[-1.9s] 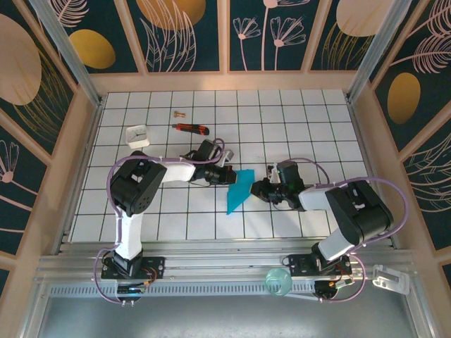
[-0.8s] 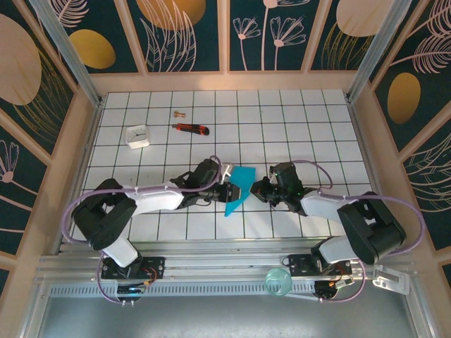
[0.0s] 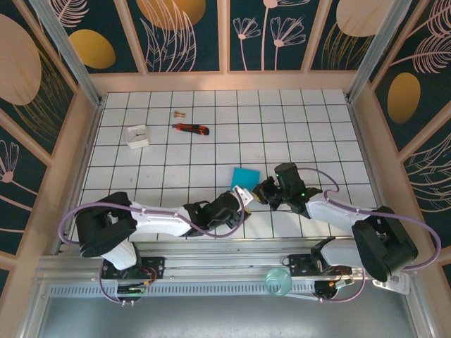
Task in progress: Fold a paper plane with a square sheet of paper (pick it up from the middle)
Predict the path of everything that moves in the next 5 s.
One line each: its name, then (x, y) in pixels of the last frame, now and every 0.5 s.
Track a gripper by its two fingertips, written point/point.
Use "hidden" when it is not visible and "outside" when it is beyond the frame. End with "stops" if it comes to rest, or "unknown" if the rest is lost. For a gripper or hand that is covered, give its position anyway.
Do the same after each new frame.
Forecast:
blue folded paper sheet: (242, 187) (242, 188) (240, 190) (241, 191) (241, 192) (241, 191) (240, 191) (239, 192) (238, 194) stops
robot's left gripper: (236, 197)/(247, 209) (239, 195)/(246, 204) (240, 196)/(244, 200) (242, 197)/(242, 198) (243, 198)/(244, 199) (244, 195)/(245, 196) (240, 196)/(241, 196) (238, 194)/(238, 194) (236, 197)/(236, 197) stops
robot's right gripper: (253, 193)/(253, 193) (251, 193)/(251, 193) (249, 195)/(249, 195) (248, 194)/(248, 194) (253, 185)/(256, 189) (261, 185)/(263, 190) (261, 187)/(264, 191) (260, 185)/(263, 188) (257, 179)/(261, 182) (248, 178)/(251, 180) (234, 189)/(236, 189)

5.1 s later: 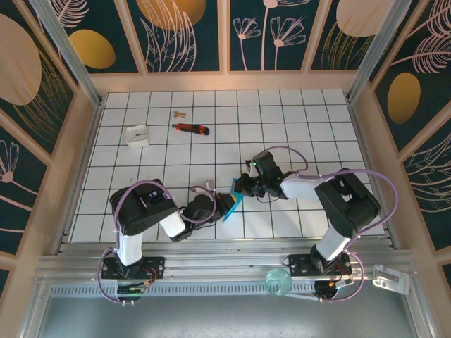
robot's left gripper: (235, 199)/(235, 199) (236, 199)/(237, 199) (235, 200)/(236, 199) (226, 196)/(233, 193) (232, 205)/(236, 204) (231, 209)/(233, 209) (230, 213)/(231, 213) (225, 215)/(229, 214) stops

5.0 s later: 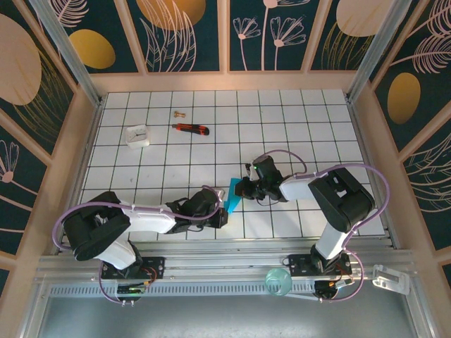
robot's left gripper: (226, 217)/(227, 217) (223, 216)/(223, 216) (223, 217)/(223, 217) (223, 218)/(223, 218) (224, 207)/(226, 207) (236, 207)/(236, 207) (232, 206)/(232, 206) (230, 208)/(231, 208) (229, 209)/(229, 209) (227, 211)/(227, 211) (225, 216)/(225, 216)

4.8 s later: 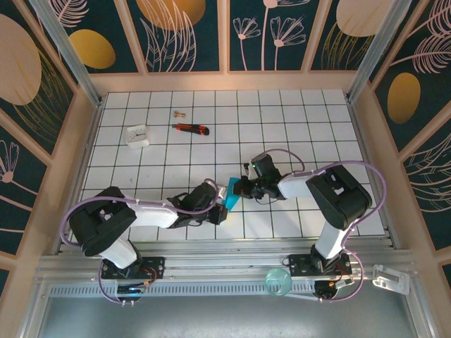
robot's left gripper: (226, 214)/(226, 214) (224, 218)/(224, 218) (222, 222)/(223, 222) (219, 228)/(219, 228) (227, 221)/(227, 221) (227, 212)/(227, 212) stops
robot's right gripper: (234, 192)/(234, 192) (234, 192)/(234, 192) (233, 192)/(234, 192) (233, 192)/(233, 192) (233, 192)/(233, 192) (233, 192)/(233, 192) (233, 190)/(235, 190) (234, 190)/(236, 190) (227, 205)/(228, 205) (229, 203)/(229, 203) (234, 193)/(234, 193)

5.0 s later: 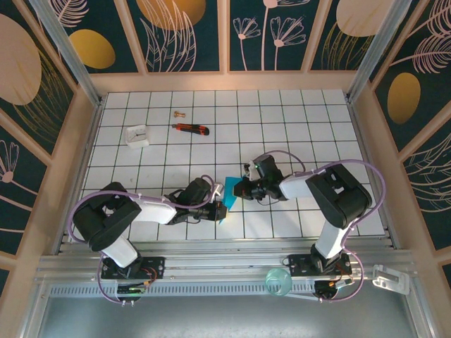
blue folded paper sheet: (230, 194) (232, 194) (233, 193) (233, 193) (233, 194) (236, 194) (230, 184) (223, 186) (224, 187) (228, 192) (230, 194)
robot's left gripper: (226, 214)/(226, 214) (226, 215)/(226, 215) (227, 214)/(227, 214) (225, 202)/(232, 202) (219, 197)/(225, 196) (229, 192)/(231, 192) (227, 183)/(228, 183) (220, 181)/(220, 181) (219, 182)/(220, 182) (209, 185)/(218, 183) (217, 195)/(225, 191)
robot's right gripper: (234, 193)/(234, 193) (239, 183)/(239, 183) (255, 167)/(255, 167) (250, 175)/(251, 176) (245, 190)/(247, 191) (247, 195)/(247, 195) (248, 189)/(252, 190) (226, 183)/(234, 186) (230, 181)/(231, 181) (235, 187)/(235, 187) (236, 188)/(236, 188)

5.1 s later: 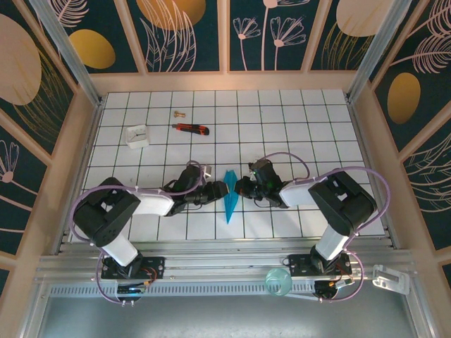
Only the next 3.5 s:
robot's left gripper: (220, 193)/(227, 190) (221, 189)/(222, 188) (216, 189)/(217, 189) (217, 189)/(218, 187) (213, 189)/(219, 186) (177, 163)/(195, 158) (115, 167)/(141, 156) (113, 157)/(138, 149)
robot's right gripper: (236, 188)/(236, 188) (239, 187)/(239, 187) (242, 186)/(242, 186) (241, 186)/(242, 186) (241, 183)/(245, 185) (267, 150)/(283, 156) (317, 155)/(340, 167) (313, 149)/(336, 157)

